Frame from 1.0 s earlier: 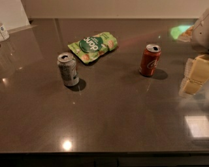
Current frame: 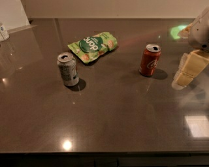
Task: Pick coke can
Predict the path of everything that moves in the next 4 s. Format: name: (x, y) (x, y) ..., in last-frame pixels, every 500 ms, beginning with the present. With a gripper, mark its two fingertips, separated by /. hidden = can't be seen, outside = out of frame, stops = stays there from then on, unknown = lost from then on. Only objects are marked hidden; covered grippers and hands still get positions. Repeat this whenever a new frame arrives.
red coke can: (150, 60) (150, 60) (150, 60) (150, 60) (150, 60) (150, 60) (150, 59) (150, 56) (152, 49)
robot gripper: (176, 87)/(179, 35) (169, 80)/(175, 35) (162, 74)/(172, 35) (155, 69)/(168, 36) (152, 68)/(164, 39) (148, 67)/(159, 42) (147, 63)/(156, 43) (148, 58)/(154, 43) (150, 49)/(155, 36)

